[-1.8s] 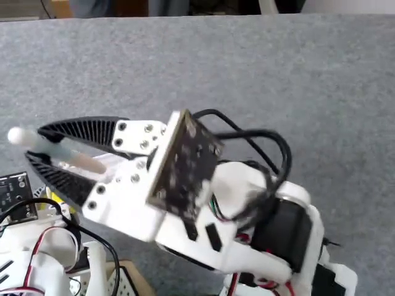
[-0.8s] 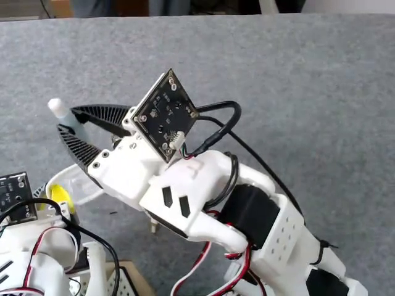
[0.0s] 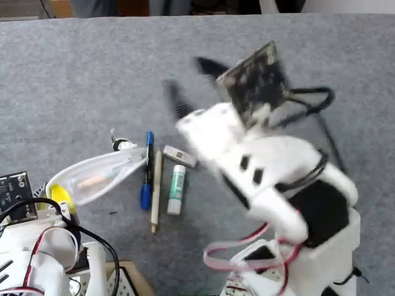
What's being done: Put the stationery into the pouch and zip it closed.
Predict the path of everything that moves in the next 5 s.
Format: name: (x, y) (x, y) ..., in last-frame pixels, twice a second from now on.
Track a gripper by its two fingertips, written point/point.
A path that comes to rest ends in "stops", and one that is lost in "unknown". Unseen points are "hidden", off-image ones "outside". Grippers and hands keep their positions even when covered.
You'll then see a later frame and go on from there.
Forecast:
right gripper: (167, 82)/(196, 60) (208, 137)/(229, 121) (169, 158)/(186, 141) (162, 159)/(179, 144) (165, 157)/(174, 147) (173, 141)/(182, 131) (169, 119)/(178, 109) (128, 127)/(135, 114) (76, 164)/(78, 148) (56, 175)/(56, 160) (54, 176)/(51, 158)

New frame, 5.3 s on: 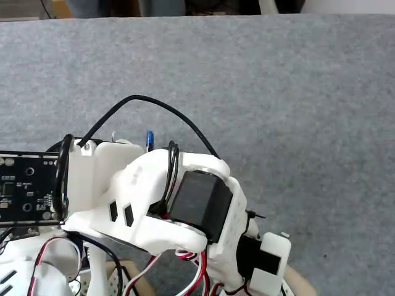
translucent white zipper pouch: (97, 179) (97, 179) (78, 176) (62, 175) (65, 179) (66, 181) (66, 181) (66, 181) (65, 180) (59, 175) (70, 167)
pastel highlighter: hidden (104, 177) (84, 175) (69, 173) (69, 173) (72, 176) (72, 176) (72, 176) (71, 174) (67, 171) (78, 164)
eraser in lilac sleeve: hidden (83, 188) (64, 189) (49, 191) (48, 188) (52, 191) (52, 191) (52, 191) (50, 190) (47, 187) (61, 175)
blue and black marker: (147, 170) (147, 170) (147, 170) (147, 170) (148, 170) (150, 166) (159, 162) (162, 161) (174, 152) (180, 128) hidden
green and white glue stick: hidden (177, 190) (177, 190) (177, 190) (177, 190) (177, 190) (180, 190) (181, 191) (188, 191) stops
beige pen: hidden (158, 191) (158, 191) (158, 191) (158, 191) (159, 190) (166, 190) (169, 189) stops
left gripper: (49, 188)/(57, 191) (48, 189)/(56, 191) (31, 192)/(38, 193) (17, 194)/(24, 194) (16, 202)/(25, 201) (19, 200)/(28, 200) (19, 200)/(28, 200) (19, 200)/(28, 200) (18, 200)/(26, 200) (10, 196)/(19, 195) (14, 190)/(24, 187)
right gripper: (53, 177)/(44, 154) (162, 92)/(177, 72) (153, 121)/(169, 102) (144, 146)/(161, 131) (141, 155)/(157, 140) (139, 152)/(155, 138) (146, 149)/(155, 140) (149, 147)/(155, 141) (149, 140)/(155, 133) (148, 115)/(156, 106) (158, 89)/(169, 76)

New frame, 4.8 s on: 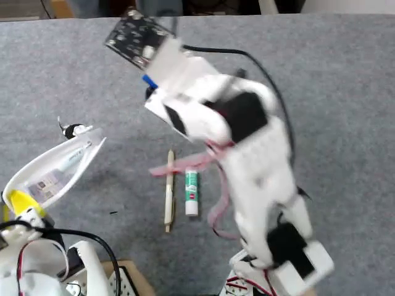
translucent white zipper pouch: (54, 170) (89, 167) (110, 168) (110, 168) (109, 171) (107, 181) (106, 178) (107, 174) (107, 174) (106, 172) (104, 169)
pastel highlighter: (64, 167) (85, 162) hidden hidden hidden hidden hidden hidden hidden hidden hidden
eraser in lilac sleeve: (44, 184) (69, 170) hidden hidden hidden hidden hidden hidden hidden hidden hidden
blue and black marker: (180, 108) hidden (214, 118) (149, 131) (82, 146) (58, 155) (65, 148) (69, 144) (69, 144) hidden hidden
left gripper: (3, 192)/(12, 191) (31, 186)/(41, 183) (55, 181)/(64, 179) (55, 181)/(64, 179) (54, 184)/(63, 182) (51, 192)/(60, 190) (52, 189)/(60, 189) (52, 187)/(60, 187) (52, 187)/(60, 187) (51, 187)/(59, 186) (48, 186)/(57, 184)
right gripper: (147, 93)/(157, 83) (172, 89)/(184, 75) (177, 96)/(190, 80) (109, 113)/(120, 95) (38, 141)/(47, 118) (11, 152)/(19, 131) (22, 144)/(30, 125) (28, 138)/(35, 120) (29, 136)/(37, 114) (95, 114)/(108, 90) (200, 107)/(219, 90)

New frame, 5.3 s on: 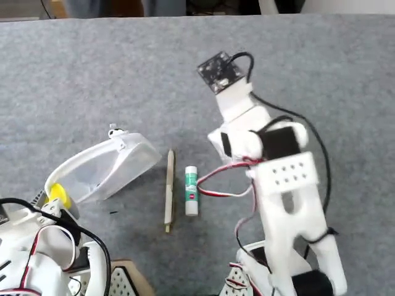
green and white glue stick: (191, 191) (191, 191) (192, 187) (192, 187) (199, 191) (200, 205) (200, 207) (200, 207) (200, 207) (198, 204) (197, 203)
right gripper: (213, 142)/(233, 125) (187, 178)/(207, 162) (181, 178)/(202, 163) (180, 180)/(202, 166) (193, 182)/(210, 169) (195, 186)/(210, 175) (197, 184)/(212, 174) (214, 201)/(221, 183) (215, 208)/(217, 187) (207, 198)/(208, 177) (214, 197)/(216, 176)

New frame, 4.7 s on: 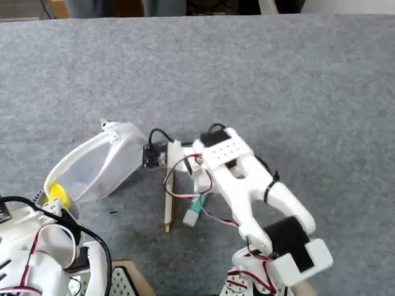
green and white glue stick: (197, 203) (197, 203) (190, 200) (185, 199) (185, 199) (185, 199) (185, 199) (185, 199) (184, 198) (186, 190) (189, 173)
right gripper: (204, 191)/(206, 171) (220, 200)/(223, 180) (211, 191)/(217, 172) (203, 180)/(213, 163) (196, 167)/(212, 156) (181, 170)/(202, 170) (175, 185)/(198, 186) (175, 185)/(197, 188) (175, 183)/(194, 185) (178, 174)/(195, 175) (181, 155)/(198, 156)

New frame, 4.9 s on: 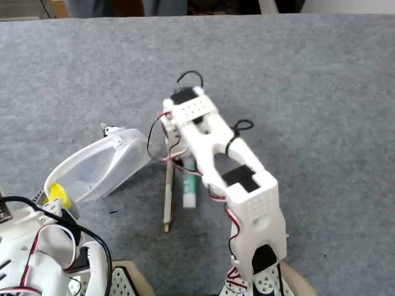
green and white glue stick: (189, 182) (188, 137) (171, 128) (116, 148) (91, 158) hidden (101, 177) (101, 177) (101, 177) (97, 177) (96, 177)
right gripper: (180, 165)/(197, 166) (182, 115)/(199, 117) (160, 101)/(183, 92) (95, 131)/(112, 115) (63, 148)/(77, 129) (65, 148)/(99, 108) (106, 130)/(151, 89) (183, 138)/(225, 131) (160, 148)/(197, 143) (155, 162)/(185, 158) (157, 164)/(178, 161)

